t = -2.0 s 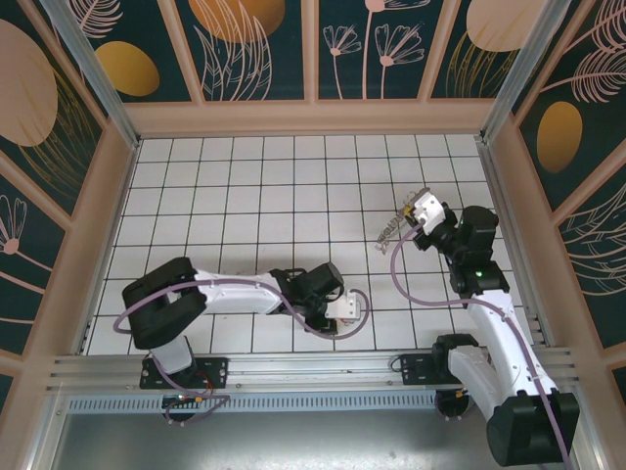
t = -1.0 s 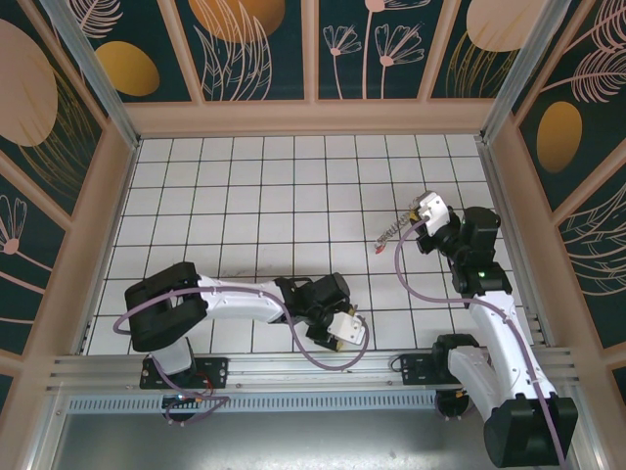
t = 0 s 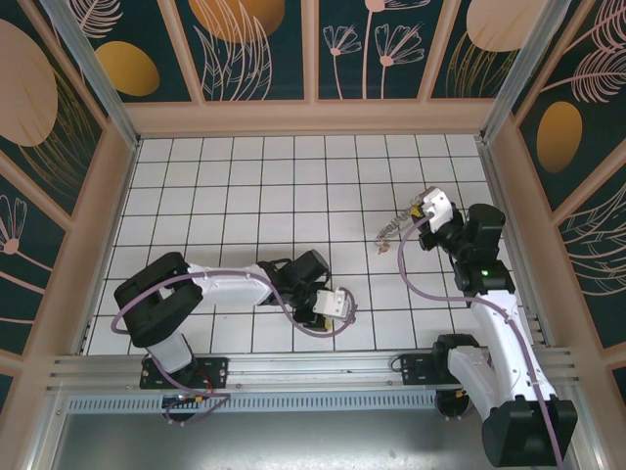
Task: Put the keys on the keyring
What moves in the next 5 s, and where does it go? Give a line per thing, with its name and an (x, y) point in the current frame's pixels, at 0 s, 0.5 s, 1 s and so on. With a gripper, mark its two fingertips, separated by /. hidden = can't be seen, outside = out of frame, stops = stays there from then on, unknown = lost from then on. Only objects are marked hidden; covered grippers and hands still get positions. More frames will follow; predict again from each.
key with red tag: (351, 315) (349, 316) (349, 315) hidden hidden hidden hidden hidden hidden hidden (326, 289)
robot's left gripper: (333, 309)/(329, 325) (348, 295)/(348, 314) (341, 288)/(342, 305) (327, 288)/(327, 306) (333, 292)/(328, 306) (330, 293)/(326, 307) (330, 301)/(329, 309) (328, 298)/(327, 304) (325, 291)/(323, 303) (322, 292)/(318, 304) (321, 291)/(316, 300)

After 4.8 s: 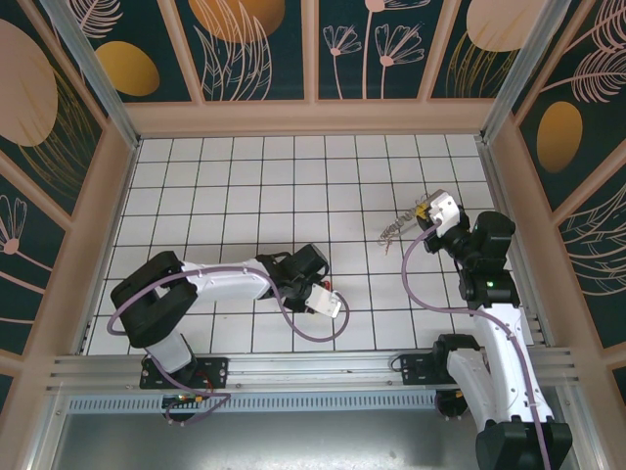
robot's left gripper: (320, 294)/(316, 304) (322, 292)/(317, 300) (322, 294)/(319, 299) (323, 295)/(320, 299) (325, 294)/(323, 298) (328, 290)/(324, 299) (326, 291)/(323, 296) (322, 287)/(321, 289) (323, 277)/(323, 278) (333, 279)/(329, 287) (328, 280)/(324, 288)

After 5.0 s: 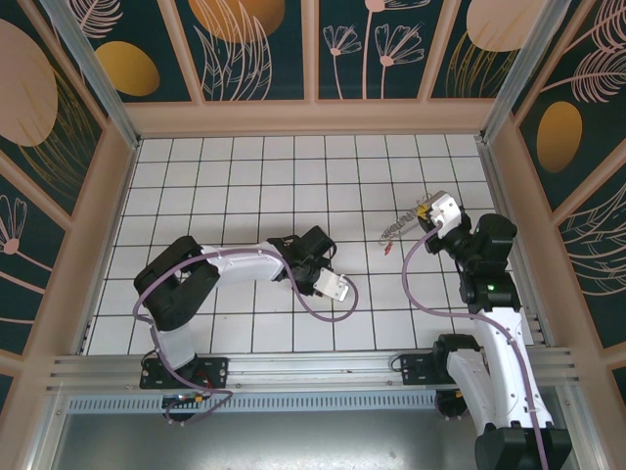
robot's left gripper: (328, 280)/(324, 288) (326, 278)/(324, 283) (326, 275)/(326, 276) (334, 270)/(333, 272) (339, 270)/(338, 271) (344, 265)/(341, 273) (343, 264)/(339, 276) (343, 266)/(340, 273) (342, 263)/(341, 266) (344, 256)/(341, 267) (340, 253)/(340, 261)

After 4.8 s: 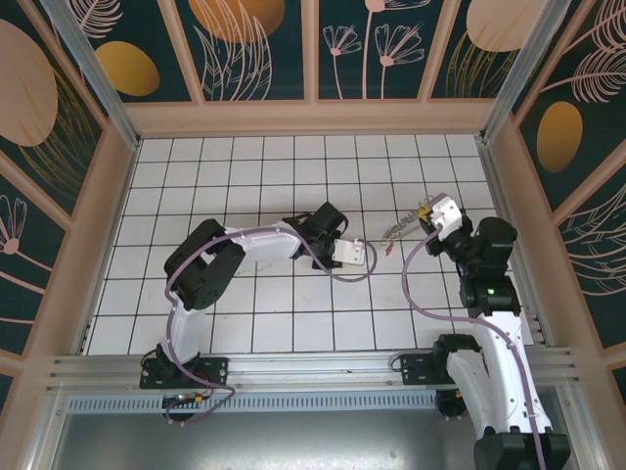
large metal keyring with small rings: (411, 220) (411, 220) (411, 220) (411, 220) (411, 220) (411, 221) (410, 222) (399, 231) (370, 252) (395, 232) (432, 203)
key with red tag: hidden hidden hidden hidden hidden hidden (337, 254) (339, 234) (348, 244) (364, 269) (365, 268)
robot's left gripper: (342, 255)/(341, 261) (340, 243)/(342, 255) (339, 250)/(345, 265) (339, 251)/(341, 257) (340, 252)/(343, 264) (341, 254)/(341, 255) (340, 255)/(340, 256) (341, 230)/(341, 231) (344, 227)/(344, 228) (340, 227)/(339, 240) (366, 243)/(368, 258)
robot's right gripper: (423, 209)/(423, 209) (423, 209)/(423, 209) (422, 209)/(423, 209) (422, 209)/(423, 209) (423, 210)/(423, 210) (423, 210)/(423, 210) (423, 210)/(423, 210) (406, 220)/(406, 219) (374, 240)/(374, 240) (401, 219)/(401, 219) (452, 193)/(453, 193)

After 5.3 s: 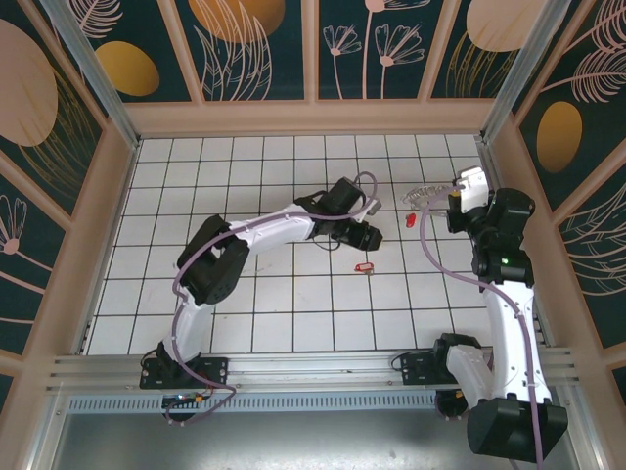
large metal keyring with small rings: (434, 196) (438, 202) (438, 201) (438, 201) (434, 202) (404, 225) (374, 247) (357, 265) (363, 261) (368, 258) (371, 255)
key with red tag: (365, 268) (365, 268) (365, 268) (366, 269) (371, 264) (346, 227) (337, 225) (337, 234) hidden hidden (286, 277)
robot's left gripper: (368, 240)/(379, 244) (365, 255)/(381, 256) (365, 265)/(375, 266) (370, 268)/(373, 268) (369, 263)/(369, 263) (337, 219)/(337, 220) (333, 230)/(333, 231) (336, 234)/(336, 235) (294, 255)/(294, 255) (268, 279)/(268, 280) (288, 265)/(288, 278)
robot's right gripper: (455, 191)/(455, 191) (456, 191)/(456, 191) (456, 191)/(456, 191) (457, 190)/(457, 190) (453, 190)/(454, 190) (415, 210)/(415, 210) (379, 237)/(379, 237) (358, 256)/(358, 255) (372, 248)/(372, 248) (380, 243)/(380, 243) (382, 244)/(382, 244)

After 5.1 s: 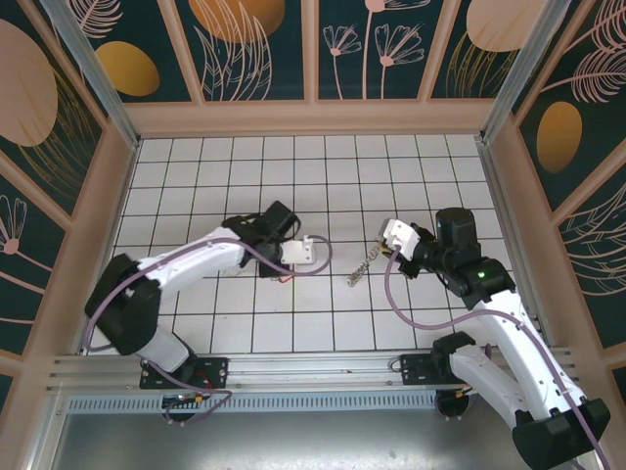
large metal keyring with small rings: (371, 255) (375, 256) (379, 257) (378, 255) (375, 257) (373, 257) (373, 257) (373, 258) (370, 260) (364, 263) (357, 266)
robot's left gripper: (284, 257)/(285, 269) (279, 270)/(277, 281) (282, 266)/(279, 276) (276, 273)/(274, 283) (274, 278)/(273, 283) (277, 274)/(275, 280) (277, 274)/(276, 279) (277, 275)/(277, 275) (298, 254)/(298, 255) (318, 222)/(318, 223) (347, 244)/(347, 245)
robot's right gripper: (382, 244)/(382, 244) (382, 244)/(382, 244) (383, 245)/(383, 245) (383, 246)/(383, 246) (383, 245)/(383, 245) (383, 245)/(383, 245) (383, 245)/(383, 245) (383, 245)/(383, 245) (379, 249)/(379, 248) (365, 254)/(365, 253) (354, 259)/(354, 258)

